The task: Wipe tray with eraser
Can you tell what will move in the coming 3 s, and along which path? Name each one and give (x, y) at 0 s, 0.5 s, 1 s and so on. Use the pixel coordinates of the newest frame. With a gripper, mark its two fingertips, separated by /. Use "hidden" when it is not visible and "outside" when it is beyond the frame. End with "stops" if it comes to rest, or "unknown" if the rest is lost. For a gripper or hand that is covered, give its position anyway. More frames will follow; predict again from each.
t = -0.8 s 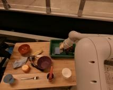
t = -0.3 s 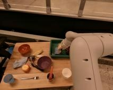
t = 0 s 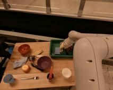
grey block eraser: (62, 47) (57, 47) (59, 49) (59, 48) (58, 46) (60, 46) (63, 46)
robot's right gripper: (64, 48)/(64, 48) (59, 47)/(59, 47) (61, 49)/(61, 49) (66, 49)/(66, 49) (61, 47)/(61, 47) (60, 48)/(61, 48) (66, 48)/(67, 48)

